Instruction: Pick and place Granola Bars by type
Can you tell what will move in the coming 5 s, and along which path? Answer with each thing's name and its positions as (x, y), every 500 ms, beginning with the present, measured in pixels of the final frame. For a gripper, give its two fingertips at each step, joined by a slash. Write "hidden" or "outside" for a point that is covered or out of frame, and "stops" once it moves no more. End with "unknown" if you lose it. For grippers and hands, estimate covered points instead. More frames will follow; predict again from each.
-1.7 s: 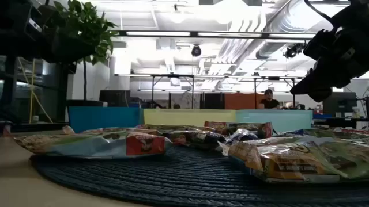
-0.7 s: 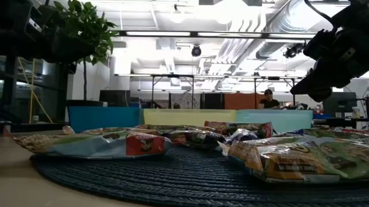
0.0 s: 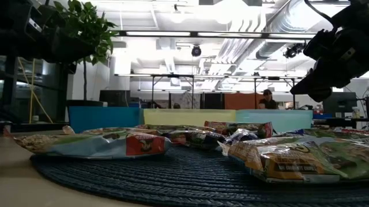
robot's right gripper: (292, 93)/(292, 93) (292, 93)/(292, 93) (290, 90)/(290, 90) (281, 54)/(281, 54) (276, 38)/(276, 38) (264, 35)/(264, 35) (270, 43)/(270, 43) (288, 50)/(288, 51) (297, 72)/(299, 78) (291, 98)/(297, 103) (324, 130)/(327, 131)

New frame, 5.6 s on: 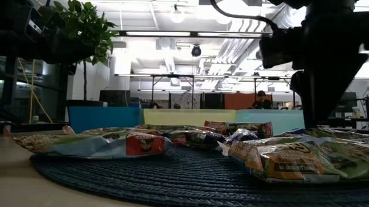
green and blue granola bar: (332, 137) (330, 137) (328, 137) (326, 137) (320, 138) (321, 138) (322, 138) (323, 139) (313, 129) (296, 112) (279, 96)
red Chewy granola bar: (239, 129) (239, 129) (239, 129) (239, 129) (239, 129) (239, 129) (240, 129) (241, 129) (244, 129) (247, 129) (250, 128)
dark blue woven placemat: (219, 162) (219, 162) (219, 162) (219, 162) (219, 162) (219, 162) (219, 162) (219, 163) (217, 163) (213, 164) (210, 165)
light blue Quaker granola bar: (92, 144) (92, 144) (92, 144) (92, 144) (92, 144) (92, 144) (92, 144) (91, 144) (88, 144) (83, 144) (79, 144)
orange and green chocolate chip bar: (308, 160) (308, 160) (308, 160) (308, 160) (308, 160) (308, 160) (308, 160) (306, 161) (302, 162) (297, 165) (292, 167)
robot's right gripper: (321, 123)/(309, 129) (331, 126)/(294, 125) (334, 125)/(287, 121) (337, 144)/(289, 136) (317, 143)/(279, 136) (336, 146)/(294, 140) (341, 156)/(303, 150) (337, 155)/(303, 151) (333, 153)/(310, 151) (328, 152)/(313, 151) (303, 123)/(293, 124)

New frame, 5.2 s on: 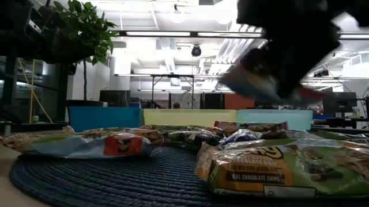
green and blue granola bar: (272, 89) hidden hidden hidden hidden (246, 40) (247, 60) (256, 79) (265, 93) (269, 102) (271, 114)
robot's right gripper: (275, 91)/(266, 95) outside outside outside outside (242, 37)/(245, 37) (245, 69)/(248, 68) (254, 83)/(257, 83) (270, 105)/(274, 105) (268, 108)/(271, 108) (271, 118)/(274, 118)

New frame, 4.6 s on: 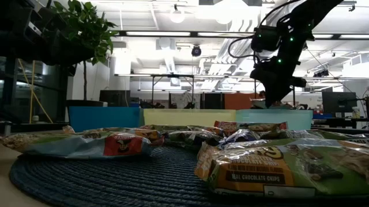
green and blue granola bar: (270, 104) (271, 117) (271, 121) hidden hidden hidden hidden hidden hidden hidden hidden
robot's right gripper: (267, 108)/(271, 108) (271, 119)/(274, 119) (267, 118)/(274, 118) (244, 75)/(248, 79) (244, 30)/(243, 44) (261, 39)/(257, 54) (264, 106)/(260, 106) (246, 110)/(245, 108) (244, 128)/(242, 123) (245, 137)/(245, 131) (244, 138)/(245, 134)

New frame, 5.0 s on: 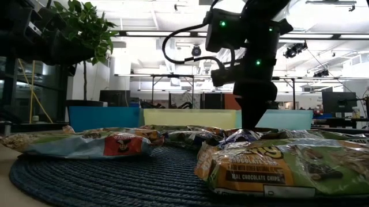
red Chewy granola bar: (250, 132) (250, 132) (250, 132) (250, 130) (249, 119) (239, 71) (232, 8) (240, 8) (247, 13) (249, 36) (257, 64)
robot's right gripper: (244, 138)/(245, 134) (245, 138)/(247, 137) (245, 138)/(247, 138) (246, 138)/(247, 138) (242, 124)/(243, 125) (227, 68)/(228, 70) outside outside (243, 12)/(245, 12) (247, 35)/(249, 35) (250, 71)/(252, 71)

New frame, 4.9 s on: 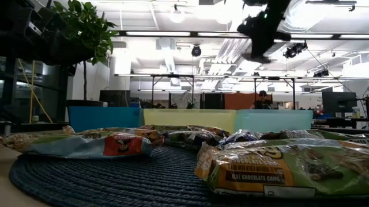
red Chewy granola bar: (257, 58) (259, 88) (261, 117) hidden hidden hidden hidden hidden hidden hidden hidden
robot's right gripper: (252, 61)/(253, 61) (251, 98)/(253, 98) (257, 113)/(261, 113) (245, 103)/(248, 104) (219, 58)/(221, 64) (219, 13)/(216, 27) (233, 5)/(227, 22) (233, 5)/(227, 23) (257, 6)/(255, 19) (287, 46)/(283, 56) (291, 45)/(288, 55)

